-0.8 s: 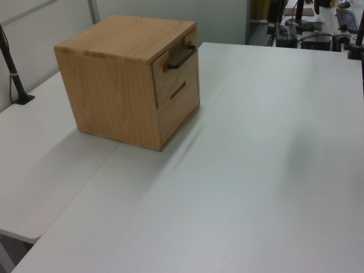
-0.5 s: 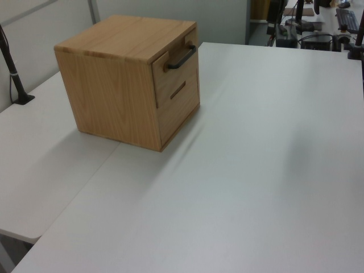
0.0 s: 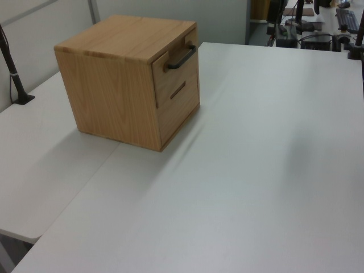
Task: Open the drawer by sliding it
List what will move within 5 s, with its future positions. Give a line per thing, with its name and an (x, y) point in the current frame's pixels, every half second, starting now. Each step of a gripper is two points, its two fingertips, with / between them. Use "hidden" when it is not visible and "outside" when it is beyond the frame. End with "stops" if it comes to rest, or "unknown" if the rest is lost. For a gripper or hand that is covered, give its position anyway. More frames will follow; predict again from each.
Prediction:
wooden drawer with black handle: (144, 63) (144, 63) (144, 63) (144, 63) (144, 63) (144, 63) (145, 63) (161, 65) (179, 68) (197, 71) (207, 72)
gripper: (277, 24)/(270, 34) (277, 25)/(268, 35) (262, 29)/(244, 33) (228, 37)/(205, 26) (204, 54)/(190, 46) (194, 62)/(182, 55) (189, 62)/(184, 59) (206, 64)/(200, 62) (232, 68)/(226, 67) (253, 72)/(247, 71) (273, 73)/(251, 72)

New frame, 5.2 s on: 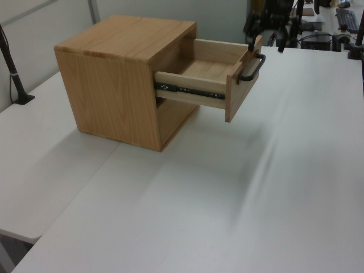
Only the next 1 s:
gripper: (278, 54)/(251, 52) (299, 30)/(276, 32) (295, 27)/(284, 38)

